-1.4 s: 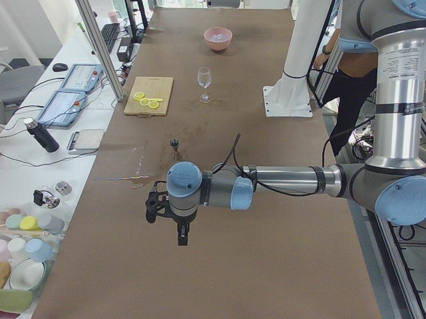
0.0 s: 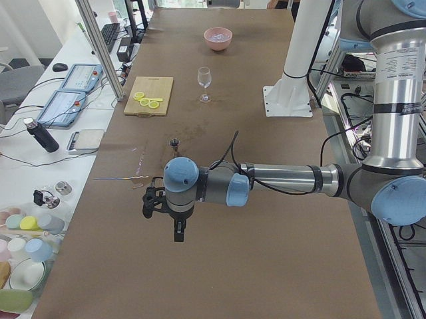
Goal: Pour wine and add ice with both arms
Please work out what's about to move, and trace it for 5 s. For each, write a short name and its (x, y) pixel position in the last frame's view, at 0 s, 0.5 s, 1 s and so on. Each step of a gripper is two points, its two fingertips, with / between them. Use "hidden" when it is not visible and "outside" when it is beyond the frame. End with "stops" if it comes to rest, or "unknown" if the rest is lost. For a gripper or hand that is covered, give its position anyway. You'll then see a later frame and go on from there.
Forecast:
robot's left gripper: (180, 236)/(182, 211) (176, 233)/(179, 208) (167, 223)/(172, 200) (167, 225)/(172, 202) (167, 226)/(171, 203) (167, 227)/(171, 204) (165, 226)/(170, 202) (163, 212)/(168, 189) (176, 155)/(177, 136) (186, 133)/(185, 117) (194, 142)/(193, 126)

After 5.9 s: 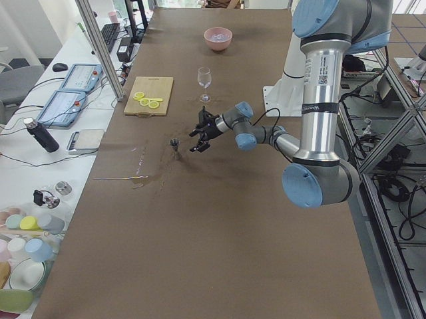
steel jigger: (175, 149) (175, 149) (175, 149) (175, 149) (175, 149) (175, 149) (175, 149) (175, 148) (174, 148) (174, 139) (172, 124)
robot's left gripper: (188, 152)/(188, 138) (184, 157)/(184, 144) (183, 157)/(183, 144) (180, 156)/(181, 143) (175, 157)/(175, 145) (173, 157)/(173, 145) (171, 157)/(172, 147) (170, 156)/(170, 147) (169, 154)/(169, 148) (166, 146)/(166, 143) (165, 128)/(165, 125)

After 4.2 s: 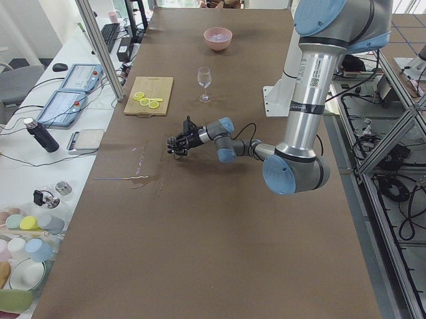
steel jigger: (174, 148) (173, 133) (172, 118) (172, 105) (174, 93) (175, 82) (183, 76) (193, 72) (202, 68) (204, 68) (206, 68)
robot's left gripper: (168, 151)/(168, 147) (165, 140)/(165, 137) (166, 123)/(166, 119) (168, 108)/(169, 105) (169, 96)/(170, 93) (171, 87)/(172, 84) (178, 77)/(179, 74) (192, 74)/(194, 72) (201, 71)/(204, 69) (204, 74)/(207, 72) (205, 75)/(208, 74)

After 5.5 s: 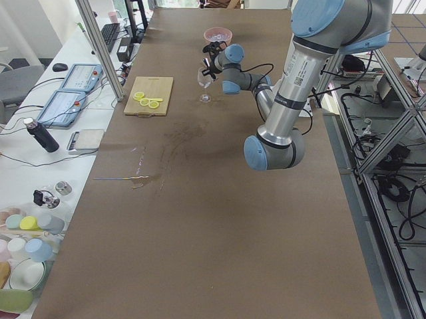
steel jigger: (207, 68) (208, 67) (208, 66) (208, 64) (208, 62) (208, 58) (205, 59) (201, 61) (197, 64) (185, 76) (173, 89)
robot's left gripper: (205, 74)/(208, 73) (206, 72)/(209, 71) (206, 70)/(209, 70) (206, 71)/(209, 70) (205, 69)/(208, 69) (205, 66)/(208, 65) (206, 68)/(209, 68) (204, 66)/(207, 66) (193, 70)/(196, 70) (179, 84)/(181, 83) (164, 101)/(166, 99)

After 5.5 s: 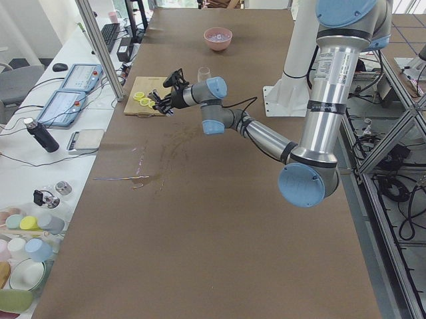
steel jigger: (160, 102) (159, 122) (157, 141) (159, 149) (160, 151) (160, 154) (160, 156) (160, 157) (160, 157) (159, 156) (156, 154)
robot's left gripper: (150, 112)/(152, 109) (145, 132)/(146, 129) (150, 150)/(151, 147) (154, 154)/(155, 151) (158, 161)/(159, 158) (157, 162)/(159, 159) (156, 161)/(157, 158) (157, 163)/(159, 160) (158, 162)/(159, 158) (159, 162)/(160, 159) (154, 160)/(155, 157)

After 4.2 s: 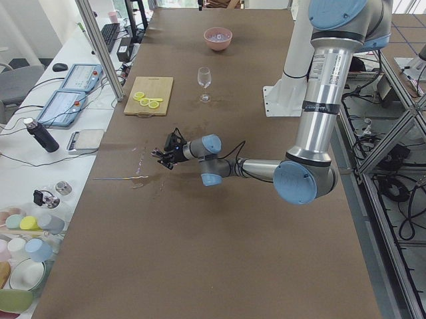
steel jigger: (160, 157) (158, 155) (155, 153) (152, 154) (150, 155) (149, 156) (150, 156) (151, 156) (153, 158) (154, 159) (156, 159)
robot's left gripper: (159, 162)/(160, 159) (158, 162)/(159, 159) (152, 159)/(153, 155) (147, 159)/(148, 155) (144, 162)/(145, 159) (144, 161)/(144, 157) (145, 161)/(146, 158) (146, 161)/(147, 158) (150, 164)/(150, 160) stops

